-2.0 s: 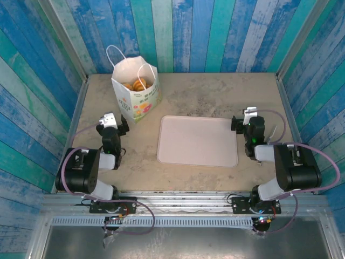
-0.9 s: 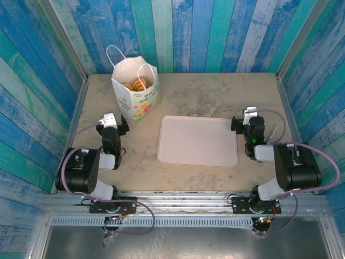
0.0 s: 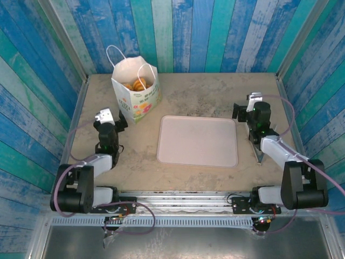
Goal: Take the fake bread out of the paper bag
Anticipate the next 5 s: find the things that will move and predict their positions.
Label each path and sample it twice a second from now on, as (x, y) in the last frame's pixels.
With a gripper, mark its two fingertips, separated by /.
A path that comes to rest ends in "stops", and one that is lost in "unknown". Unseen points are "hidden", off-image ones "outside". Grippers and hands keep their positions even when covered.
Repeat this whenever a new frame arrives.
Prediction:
pink tray: (197, 141) (197, 141) (197, 141) (197, 141) (197, 141) (197, 140) (198, 133) (198, 130) stops
robot's left gripper: (102, 116)/(120, 111) (100, 109)/(117, 102) (93, 92)/(110, 83) (101, 86)/(114, 78) (97, 91)/(112, 82) (97, 91)/(111, 82) (96, 93)/(111, 85) (97, 93)/(112, 84) (92, 73)/(105, 65) (104, 56)/(111, 49) (114, 53)/(115, 48)
robot's right gripper: (235, 105)/(255, 105) (207, 99)/(220, 100) (161, 97)/(171, 95) (143, 84)/(153, 86) (176, 98)/(188, 100) (190, 119)/(203, 120) (188, 110)/(199, 110) (191, 105)/(202, 106) (182, 88)/(193, 91) (147, 82)/(155, 85) (140, 81)/(147, 84)

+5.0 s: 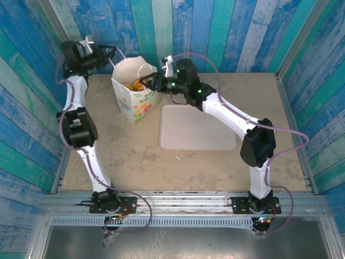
printed paper bag: (136, 90) (136, 90) (135, 89) (129, 89) (111, 97) (107, 110) (116, 115) (122, 117) (128, 119) stops
fake croissant: (139, 86) (139, 86) (138, 86) (132, 86) (115, 92) (112, 107) (124, 114) (128, 116) hidden hidden hidden
long striped fake bread: hidden hidden (146, 89) (141, 90) (124, 98) (114, 110) hidden hidden hidden hidden hidden
oval fake bread roll: (128, 88) (128, 88) (127, 88) (123, 88) (108, 90) (99, 98) hidden hidden hidden hidden hidden
robot's left gripper: (114, 53)/(115, 48) (115, 47)/(115, 47) (116, 56)/(116, 56) (109, 47)/(109, 47) (82, 52)/(82, 52) (95, 74)/(95, 74) (118, 81)/(118, 81) (132, 85)/(132, 85) (138, 91)/(138, 91) (146, 97)/(149, 96) (141, 94)/(150, 92)
robot's right gripper: (140, 81)/(147, 84) (135, 74)/(143, 77) (135, 65)/(138, 67) (135, 70)/(135, 70) (124, 74)/(124, 74) (132, 105)/(132, 105) (151, 111)/(151, 111) (166, 119)/(166, 119) (169, 121)/(171, 123) (188, 111)/(198, 115) (243, 110)/(260, 119)

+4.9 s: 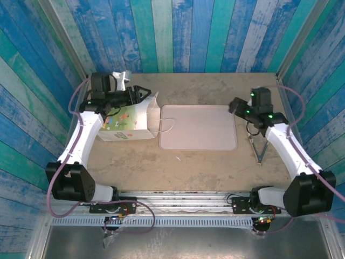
kitchen tongs: (260, 141) (260, 141) (260, 141) (255, 137) (252, 134) (253, 134) (253, 133) (253, 133) (253, 133) (253, 133) (252, 130)
robot's left gripper: (142, 94)/(150, 92) (130, 92)/(144, 93) (123, 94)/(139, 95) (112, 93)/(130, 93) (101, 94)/(120, 92) (104, 95)/(123, 94) (106, 94)/(125, 94) stops
robot's right gripper: (230, 104)/(247, 112) (255, 133)/(273, 143) (253, 146)/(270, 158) (247, 143)/(263, 154) (242, 137)/(258, 144) (243, 137)/(259, 142) (243, 137)/(259, 142) (243, 138)/(259, 142) (243, 138)/(259, 142) (244, 138)/(258, 142) (245, 134)/(256, 137)

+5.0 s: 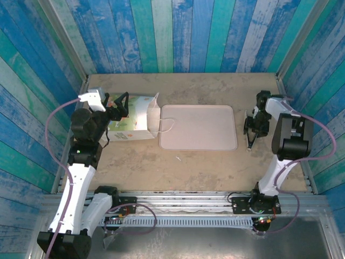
printed paper bag: (129, 119) (129, 119) (129, 119) (129, 119) (130, 121) (131, 124) (132, 126) (133, 127) (134, 127) stops
kitchen tongs: (252, 130) (240, 123) (229, 117) (217, 110) (202, 118) (188, 127) (174, 134) (168, 137) (165, 137) (166, 135) (166, 132)
fake croissant: hidden hidden hidden hidden hidden hidden (136, 129) (136, 130) (138, 129) (142, 126) (145, 124)
robot's left gripper: (109, 94)/(127, 94) (113, 92)/(130, 92) (129, 91)/(143, 92) (153, 98)/(166, 101) (164, 102)/(166, 102) (159, 105)/(159, 105) (141, 106)/(141, 106) (140, 103)/(140, 103) (142, 102)/(142, 102) (143, 102)/(143, 102) (141, 98)/(141, 98)
robot's right gripper: (245, 134)/(256, 137) (246, 121)/(257, 124) (229, 112)/(237, 114) (216, 115)/(223, 114) (207, 123)/(213, 122) (191, 135)/(196, 133) (176, 142)/(180, 139) (174, 148)/(178, 143) (164, 145)/(168, 136) (159, 140)/(162, 134) (167, 137)/(171, 132)

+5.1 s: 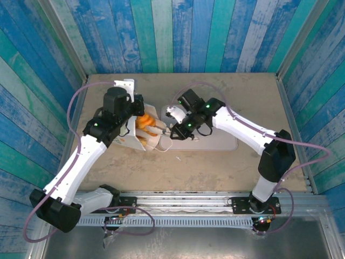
kitchen tongs: (166, 132) (200, 133) (215, 131) (213, 129) (210, 130) (220, 126) (229, 123) (230, 122) (230, 121) stops
fake croissant: (146, 124) (181, 124) (199, 125) (201, 126) (201, 126) (213, 123) (221, 120) (222, 119) stops
robot's right gripper: (171, 137)/(175, 133) (201, 134)/(206, 132) (213, 138)/(219, 138) (211, 133)/(221, 130) (206, 134)/(216, 131) (216, 130)/(224, 129) (228, 129)/(237, 127) (229, 125)/(238, 123) (230, 123)/(239, 121) stops

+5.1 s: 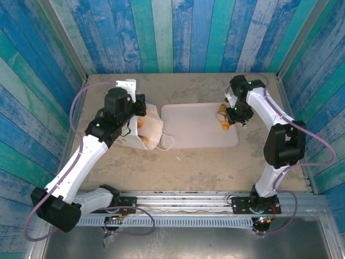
kitchen tongs: (231, 120) (232, 116) (212, 128) (192, 139) (172, 148) (157, 148) (162, 144) (178, 139) (198, 139) (213, 141) (212, 141)
long striped fake bread: (138, 139) (138, 139) (136, 140) (134, 141) (133, 142) (133, 142) (137, 138) (149, 129) (169, 121) (188, 120) (192, 125)
robot's left gripper: (144, 96)/(144, 96) (144, 96)/(144, 96) (144, 95)/(144, 95) (133, 98)/(133, 98) (131, 100)/(131, 100) (131, 99)/(131, 99) (133, 96)/(133, 96) stops
robot's right gripper: (230, 124)/(240, 121) (231, 119)/(241, 116) (230, 121)/(239, 120) (198, 134)/(203, 129) (175, 157)/(177, 149) (164, 155)/(166, 146) (163, 150)/(165, 144) (176, 148)/(178, 143) (198, 147)/(201, 142) (215, 144)/(219, 142) (212, 146)/(217, 148)

